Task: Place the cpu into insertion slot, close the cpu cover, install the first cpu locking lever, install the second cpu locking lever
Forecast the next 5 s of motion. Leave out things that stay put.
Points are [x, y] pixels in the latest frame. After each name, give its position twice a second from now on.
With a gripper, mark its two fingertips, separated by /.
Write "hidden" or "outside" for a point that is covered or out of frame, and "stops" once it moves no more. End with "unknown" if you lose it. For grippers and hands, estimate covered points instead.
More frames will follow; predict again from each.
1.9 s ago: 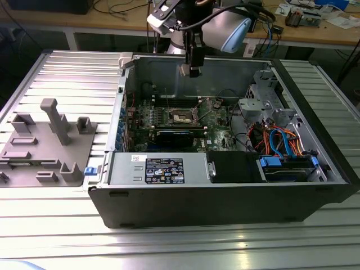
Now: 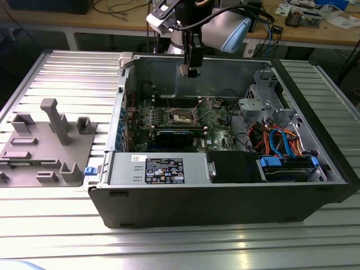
silver cpu chip: [189, 70] [188, 70] [188, 71] [187, 71] [187, 71] [187, 72] [187, 73] [187, 73] [187, 74] [187, 75] [186, 79]
gripper: [191, 76]/[188, 66] [191, 76]/[188, 66] [190, 77]/[188, 66] [189, 77]/[187, 66] [189, 77]/[187, 67] [189, 77]/[187, 67] [189, 79]/[186, 68] [189, 79]/[186, 69] [189, 80]/[186, 69] [188, 82]/[186, 71] [187, 87]/[185, 76]

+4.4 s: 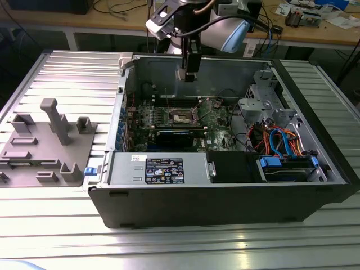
silver cpu chip: [187, 74] [187, 78] [186, 81] [186, 81] [186, 81] [186, 81] [186, 81] [186, 82] [186, 85] [186, 87] [185, 89]
gripper: [188, 81]/[186, 70] [187, 86]/[185, 76] [187, 87]/[185, 76] [187, 87]/[185, 76] [187, 87]/[185, 77] [187, 87]/[185, 77] [187, 87]/[185, 77] [187, 88]/[185, 77] [187, 90]/[185, 80] stops

